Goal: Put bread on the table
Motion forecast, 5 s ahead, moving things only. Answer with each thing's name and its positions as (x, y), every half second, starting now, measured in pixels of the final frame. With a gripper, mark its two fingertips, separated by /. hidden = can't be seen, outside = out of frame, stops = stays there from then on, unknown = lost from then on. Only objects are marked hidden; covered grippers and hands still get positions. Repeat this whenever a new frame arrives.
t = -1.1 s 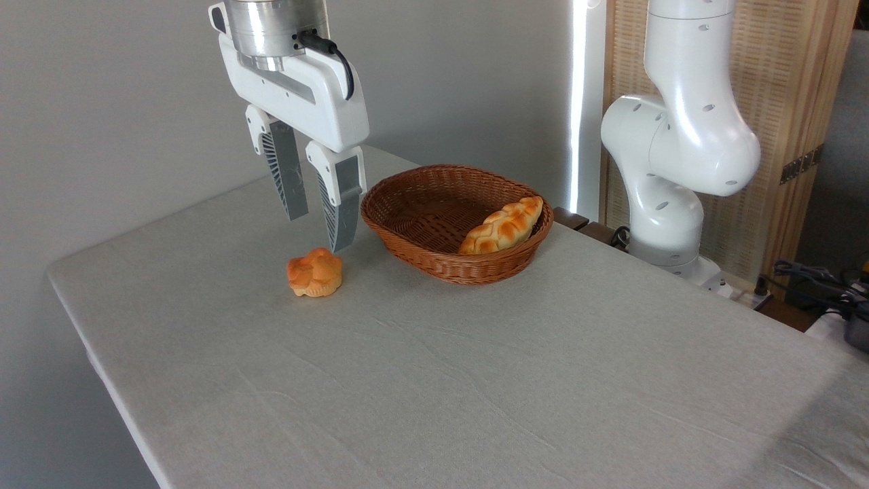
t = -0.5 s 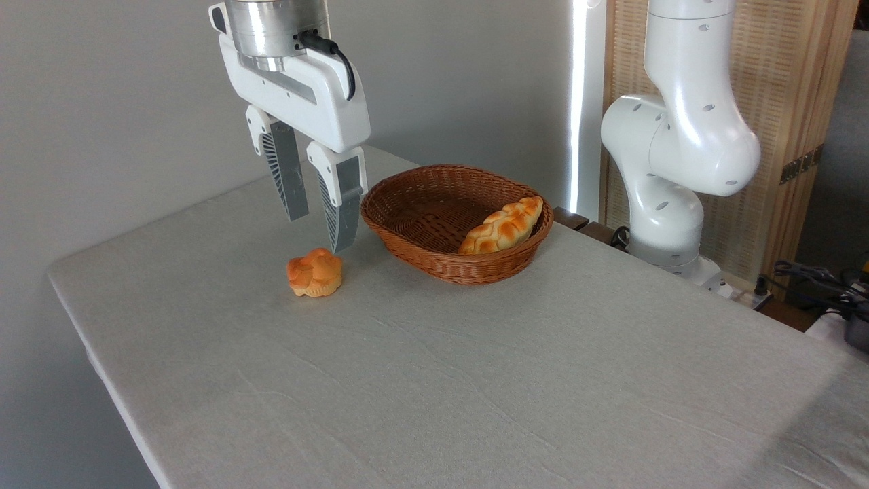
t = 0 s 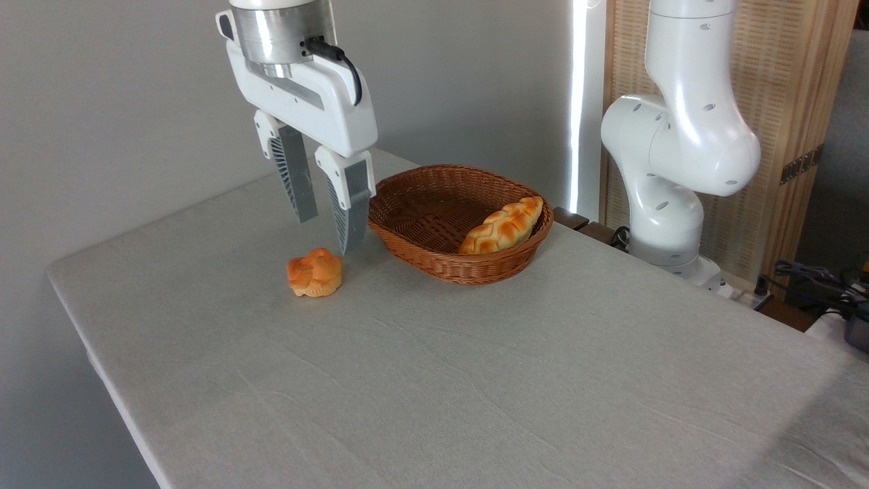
long braided bread: (501, 230) (501, 230) (501, 230) (501, 230) (501, 230) (501, 230) (502, 230) (502, 229) (482, 216) (431, 208) (374, 255)
robot gripper: (308, 220)/(350, 253) (381, 208)/(421, 236) (442, 200)/(474, 224) (459, 204)/(485, 226) (476, 212)/(503, 233) (487, 220)/(513, 241) (492, 223)/(518, 244) (496, 227)/(515, 243) (480, 213)/(493, 224) (432, 197)/(445, 208) (378, 242)/(392, 256)

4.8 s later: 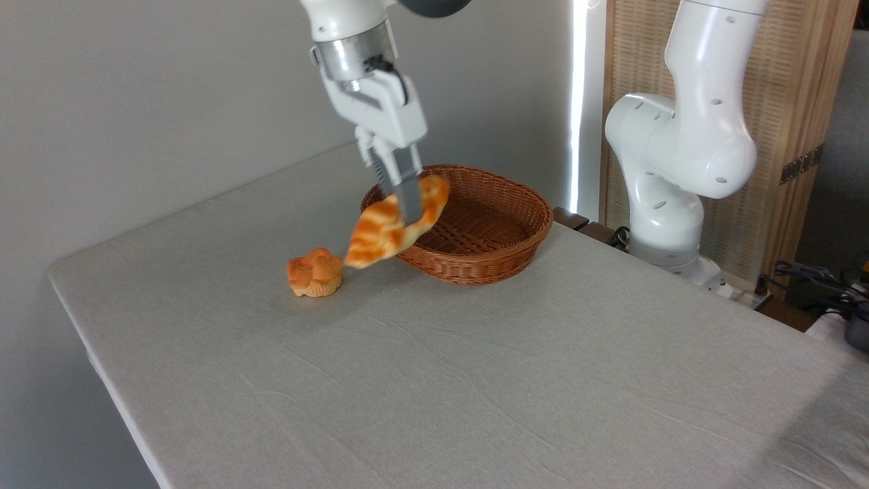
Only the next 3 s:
long braided bread: (396, 221) (341, 306) (343, 316) (345, 326) (346, 334) stops
robot gripper: (401, 211)/(414, 223) (345, 289)/(360, 307) (324, 276)/(345, 299) (303, 263)/(331, 291) (290, 251)/(324, 283) (307, 243)/(347, 275) (324, 235)/(371, 266)

